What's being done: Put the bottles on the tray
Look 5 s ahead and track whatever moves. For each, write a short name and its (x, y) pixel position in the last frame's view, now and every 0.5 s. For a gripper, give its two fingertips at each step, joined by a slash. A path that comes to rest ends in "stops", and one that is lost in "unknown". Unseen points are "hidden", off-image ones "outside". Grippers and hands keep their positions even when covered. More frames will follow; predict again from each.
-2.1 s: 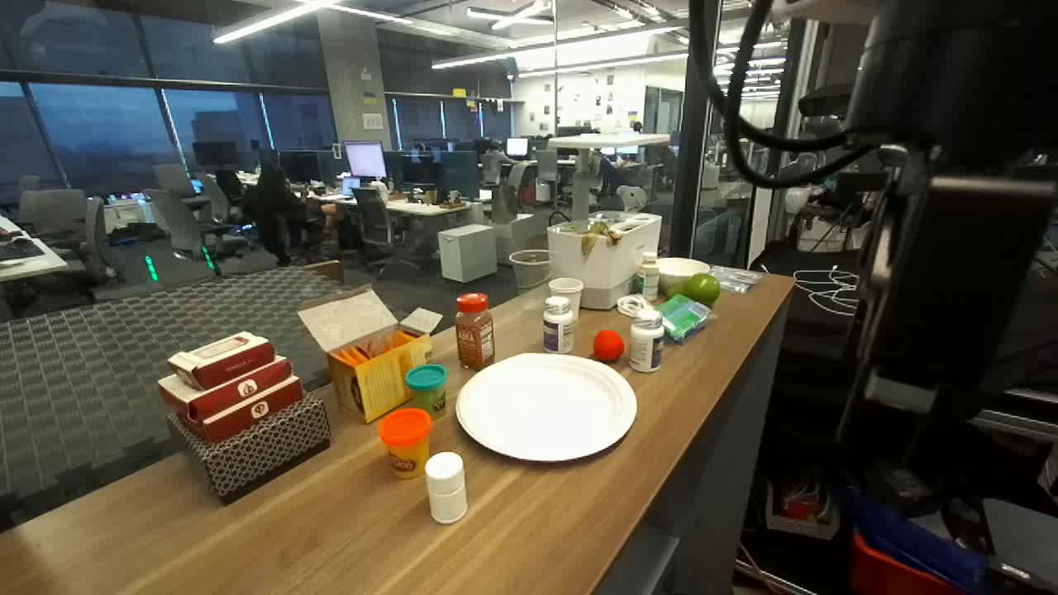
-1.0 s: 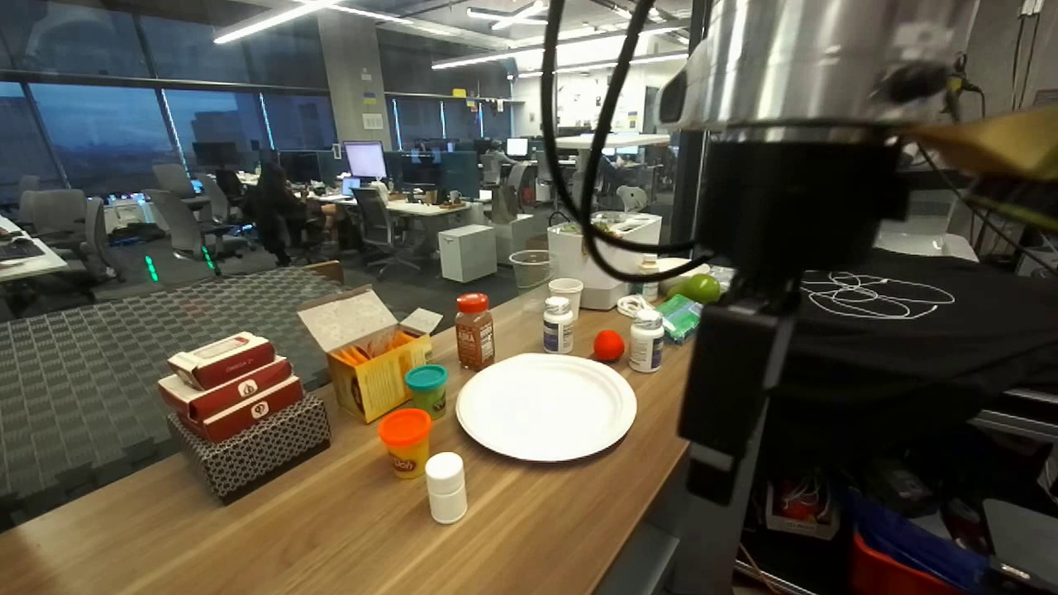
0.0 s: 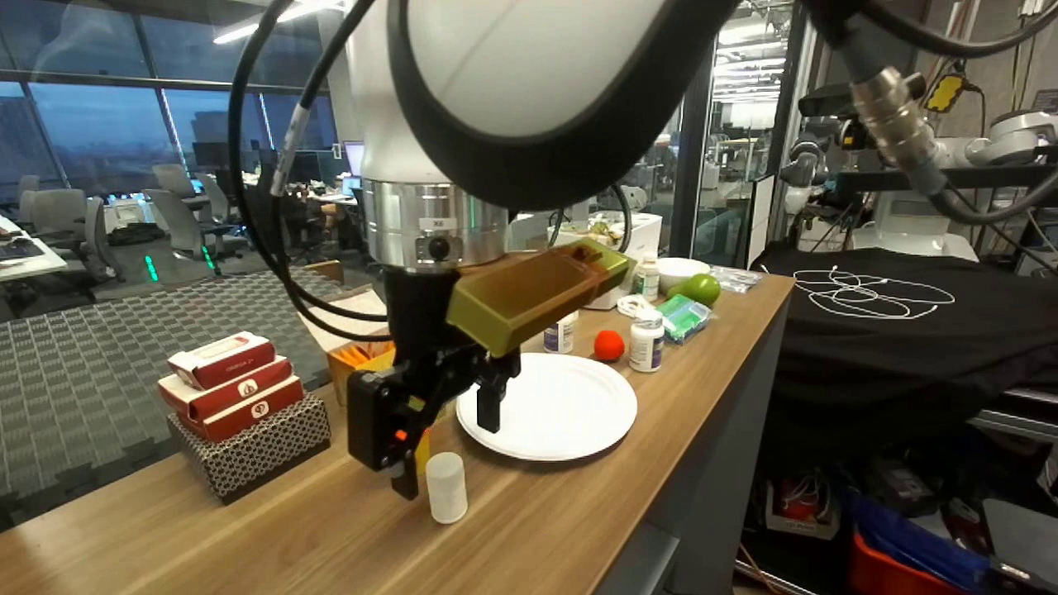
yellow Play-Doh tub with orange lid: (407, 443) (407, 443) (407, 443) (407, 443) (408, 442) (412, 435) (413, 419) (493, 384) (554, 369) (580, 378) (593, 392)
gripper: (484, 429)/(408, 490) (461, 400)/(387, 453) (444, 412)/(370, 463) (449, 415)/(381, 463) (443, 407)/(378, 451) (428, 434)/(394, 457) (417, 409)/(380, 432) (494, 361)/(462, 381) (571, 366)/(544, 381) (587, 372)/(561, 384) (604, 391)/(578, 405)

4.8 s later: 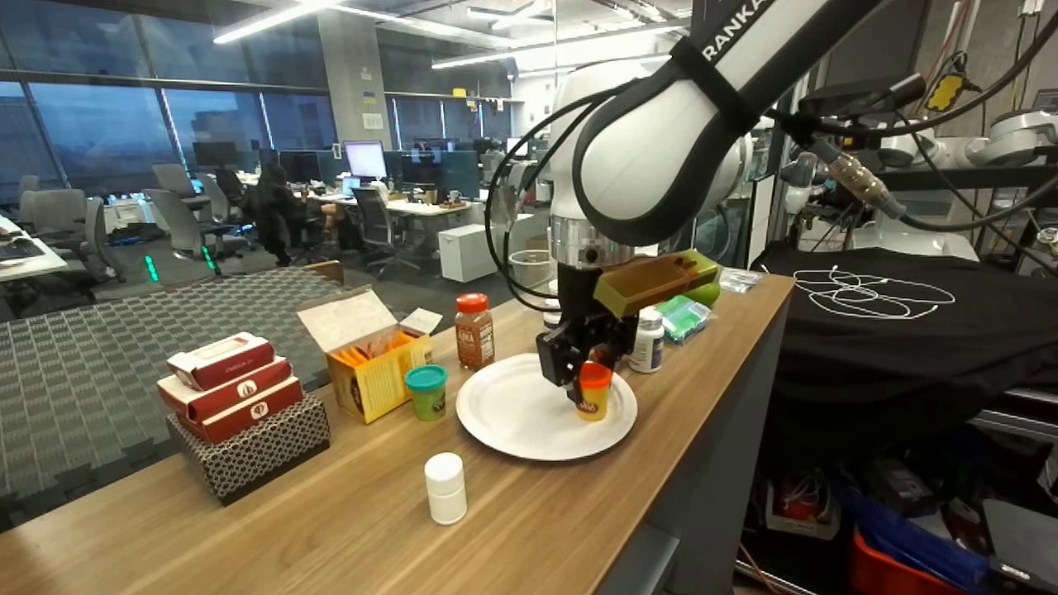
green tub with teal lid: (428, 392) (428, 392) (428, 392) (428, 392) (428, 392) (428, 392) (427, 390) (424, 385) (439, 379) (482, 379) (522, 386)
gripper: (601, 390)/(575, 403) (613, 385)/(575, 406) (584, 318)/(535, 348) (505, 327)/(446, 354) (471, 365)/(414, 394) (457, 373)/(402, 402) (444, 383)/(406, 403) (432, 376)/(401, 392) (444, 376)/(412, 394) (511, 362)/(481, 380) (593, 379)/(565, 398)

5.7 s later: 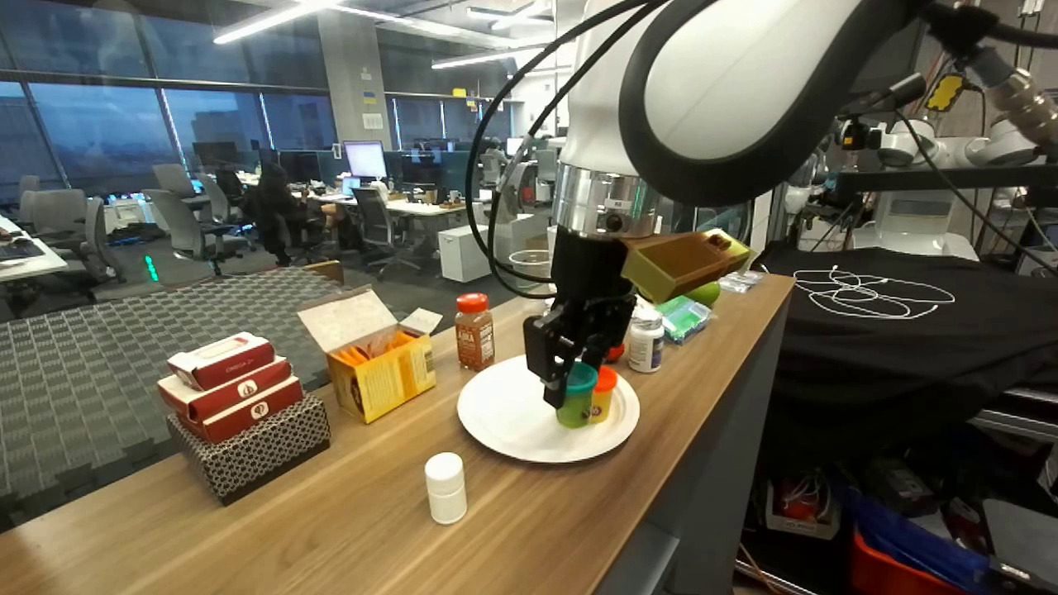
green tub with teal lid: (574, 395) (571, 407) (570, 410) stops
small plain white bottle: (446, 488) (446, 488) (446, 488) (446, 488) (446, 488) (446, 488) (446, 488) (446, 488) (446, 488) (454, 465) (462, 438)
gripper: (584, 387)/(555, 404) (580, 399)/(551, 418) (579, 403)/(550, 421) (586, 401)/(558, 419) (591, 391)/(544, 425) (575, 372)/(527, 404) (535, 361)/(479, 392) (507, 413)/(440, 459) (491, 461)/(424, 517) (472, 463)/(424, 505) (456, 468)/(432, 491)

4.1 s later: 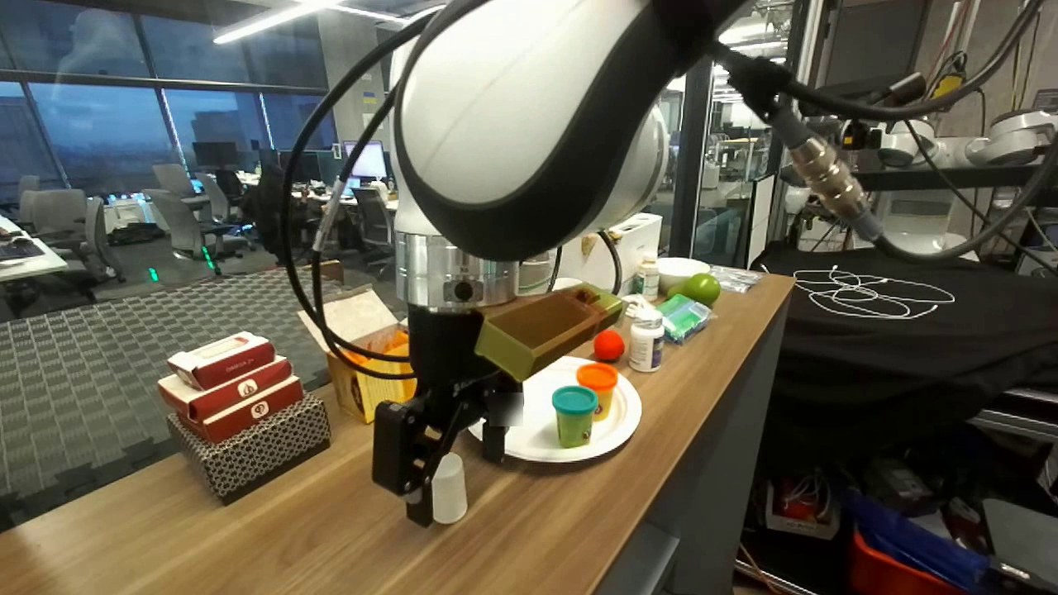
small plain white bottle: (446, 488) (455, 461) (463, 435) (474, 409) (517, 392) (541, 415) stops
gripper: (490, 462)/(424, 519) (468, 464)/(425, 503) (457, 465)/(433, 488) (486, 390)/(463, 407) (530, 378)/(509, 393) (555, 402)/(535, 418) (560, 397)/(528, 422) (564, 380)/(511, 420) (552, 365)/(497, 400) (579, 286)/(525, 305) (651, 278)/(603, 291)

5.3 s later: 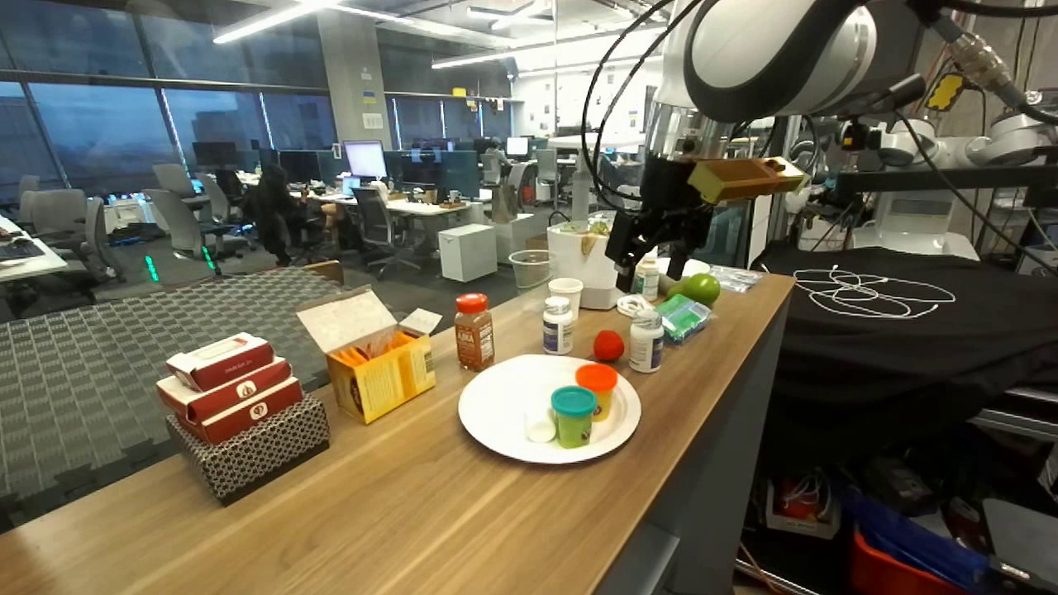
white pill bottle with blue label: (646, 340) (646, 340) (646, 340) (648, 341) (649, 342) (638, 344) (582, 355) (525, 366) (493, 374) (497, 381) (501, 387)
gripper: (671, 279)/(625, 292) (680, 295)/(635, 309) (682, 314)/(637, 329) (668, 312)/(628, 325) (655, 322)/(633, 329) (655, 314)/(633, 321) (601, 272)/(575, 280) (522, 311)/(496, 322) (491, 356)/(464, 369) (490, 356)/(463, 369) (505, 356)/(479, 369)

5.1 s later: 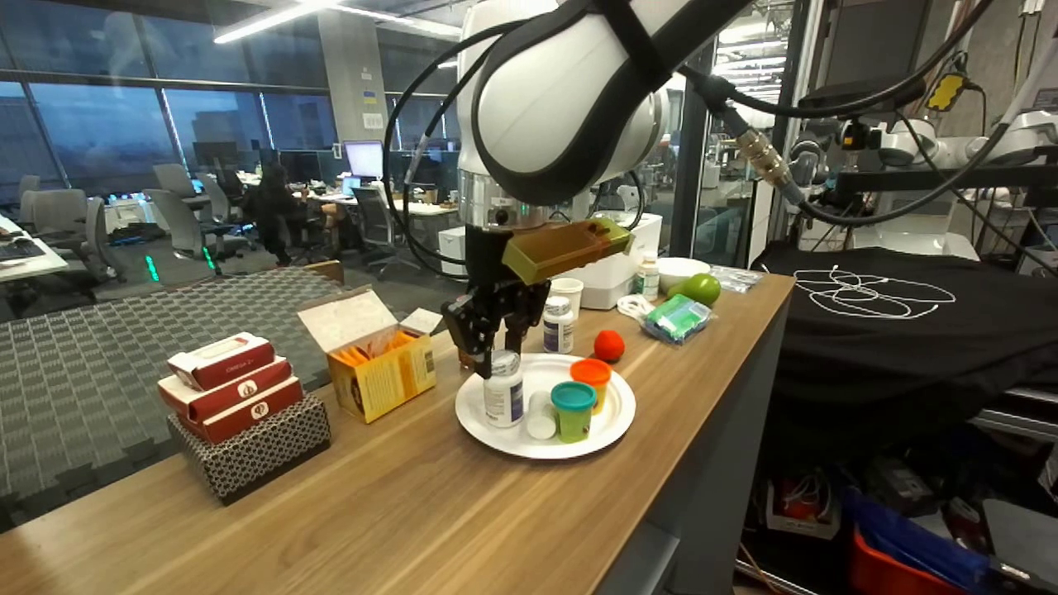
white pill bottle with blue label: (559, 326) (559, 326) (559, 326) (559, 326) (559, 326) (559, 326) (559, 326) (559, 326) (555, 321) (551, 316) (522, 311)
gripper: (510, 361)/(484, 375) (516, 369)/(490, 383) (550, 338)/(500, 364) (551, 301)/(500, 322) (555, 295)/(504, 314) (582, 288)/(534, 305) (586, 292)/(539, 305) (586, 297)/(540, 309) (567, 310)/(545, 315) (564, 302)/(542, 307) (535, 291)/(510, 297)

